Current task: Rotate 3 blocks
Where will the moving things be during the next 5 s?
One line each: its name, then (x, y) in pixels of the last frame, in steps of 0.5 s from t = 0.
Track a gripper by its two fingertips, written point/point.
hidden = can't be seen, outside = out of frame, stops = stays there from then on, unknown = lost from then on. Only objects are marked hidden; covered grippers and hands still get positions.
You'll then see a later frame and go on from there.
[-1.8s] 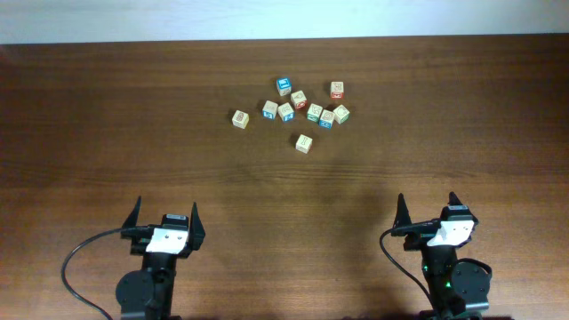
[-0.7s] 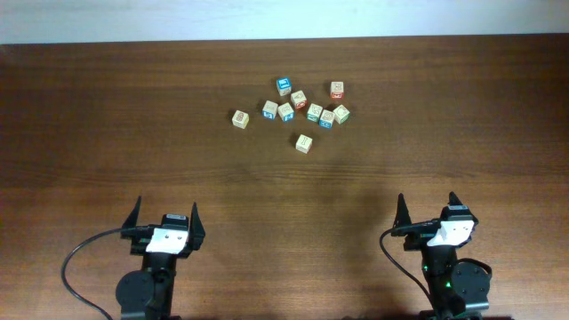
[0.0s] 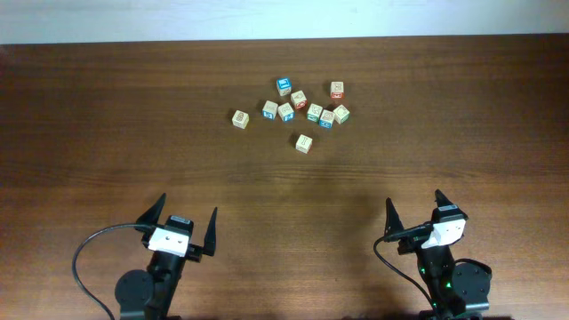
green-sided wooden block: (341, 114) (341, 114) (342, 115) (345, 120) (348, 125) (346, 149) (344, 172) (343, 186) stops
pale wooden block: (304, 143) (304, 143) (304, 143) (304, 143) (304, 143) hidden hidden hidden hidden (318, 187) (319, 188)
robot's left gripper: (166, 195)/(213, 208) (163, 144)/(210, 159) (170, 114)/(211, 121) stops
robot's right gripper: (389, 200)/(434, 191) (378, 177)/(421, 161) (340, 102)/(375, 93) (338, 115)/(356, 107) (345, 126)/(352, 125) (337, 186)/(350, 185) (285, 137)/(307, 141) (297, 146)/(308, 148) (301, 179)/(325, 174) (309, 187)/(328, 183) (318, 97)/(341, 98)

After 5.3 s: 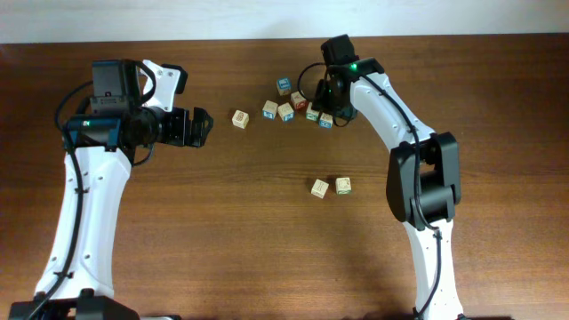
green-sided wooden block: (343, 186) (343, 186) (343, 186) hidden hidden (343, 186) (331, 186) (319, 187) (308, 188) stops
pale wooden block: (320, 188) (320, 188) (320, 188) (320, 188) (320, 188) (320, 188) (311, 188) (303, 188) (294, 188) stops
green-lettered wooden block: (313, 111) (302, 130) (275, 165) (275, 168) (291, 188) (291, 188) (287, 187) (284, 187) stops
robot's left gripper: (169, 114)/(211, 121) (169, 114)/(211, 121) (169, 114)/(211, 121) (169, 114)/(211, 121) (169, 114)/(211, 121) (170, 118)/(212, 125) (182, 134)/(222, 130) (185, 139)/(227, 134) (184, 140)/(227, 135) (173, 130)/(219, 124) (173, 131)/(219, 125)
robot's right gripper: (318, 105)/(336, 111) (310, 126)/(333, 126) (277, 163)/(297, 151) (264, 168)/(278, 162) (283, 188)/(299, 184) (348, 136)/(382, 134) (366, 179)/(377, 180) (340, 190)/(350, 190) (317, 192)/(330, 192) (311, 163)/(312, 163) (305, 177)/(306, 177)

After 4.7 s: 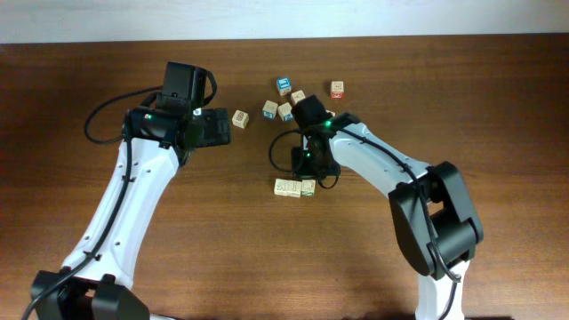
robot's left gripper: (173, 131)/(219, 125) (173, 131)/(219, 125) (173, 133)/(219, 127) (162, 134)/(208, 126) (130, 143)/(173, 125) (131, 147)/(174, 129) (131, 148)/(174, 130) (169, 150)/(212, 140) (233, 177)/(233, 177) (242, 184)/(242, 184) (260, 183)/(260, 183)
robot's right gripper: (305, 174)/(305, 174) (303, 177)/(307, 177) (322, 194)/(330, 195) (302, 171)/(313, 171) (270, 166)/(270, 166) (266, 177)/(266, 177) (260, 176)/(278, 174) (315, 111)/(335, 107) (308, 189)/(317, 189) (324, 186)/(327, 186) (309, 190)/(311, 191)

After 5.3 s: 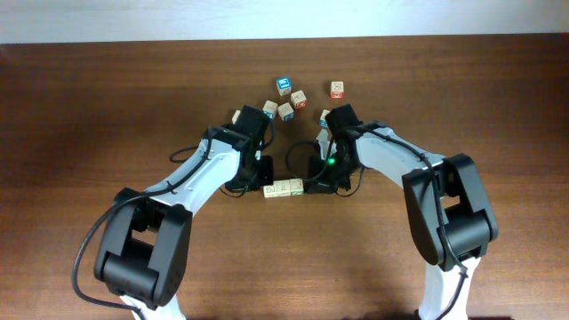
green-lettered wooden block: (270, 189) (268, 190) (269, 190) (269, 190) (269, 190) (267, 190) (265, 190) (263, 191) (261, 191) stops
robot's left gripper: (260, 183)/(260, 183) (259, 183)/(259, 183) (261, 185)/(261, 185) (261, 185)/(261, 185) (261, 185)/(261, 185) (261, 185)/(261, 185) (258, 184)/(258, 184) (253, 187)/(253, 187) (247, 187)/(247, 187) (251, 188)/(251, 188) (214, 178)/(214, 178)
robot's right gripper: (305, 190)/(307, 191) (308, 190)/(309, 190) (307, 187)/(307, 188) (321, 181)/(321, 181) (311, 189)/(312, 189) (303, 188)/(303, 188) (300, 192)/(300, 192) (294, 187)/(294, 187) (285, 183)/(285, 183) (265, 184)/(265, 184) (261, 180)/(261, 180)

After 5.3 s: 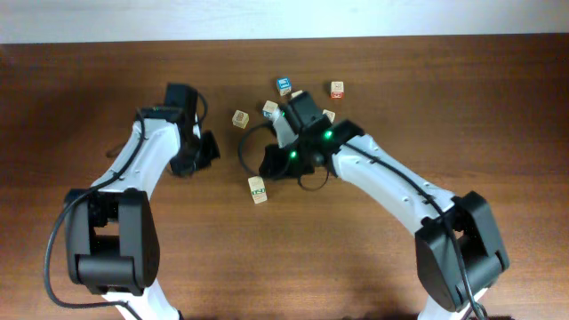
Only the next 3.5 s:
robot's left gripper: (208, 165)/(208, 165) (147, 123)/(199, 117) (147, 123)/(199, 117) (147, 123)/(199, 117) (147, 123)/(199, 117) (135, 157)/(190, 162) (149, 196)/(197, 206) (149, 196)/(197, 206)
robot's right gripper: (262, 173)/(266, 172) (386, 154)/(441, 151) (393, 141)/(448, 125) (387, 201)/(433, 189) stops

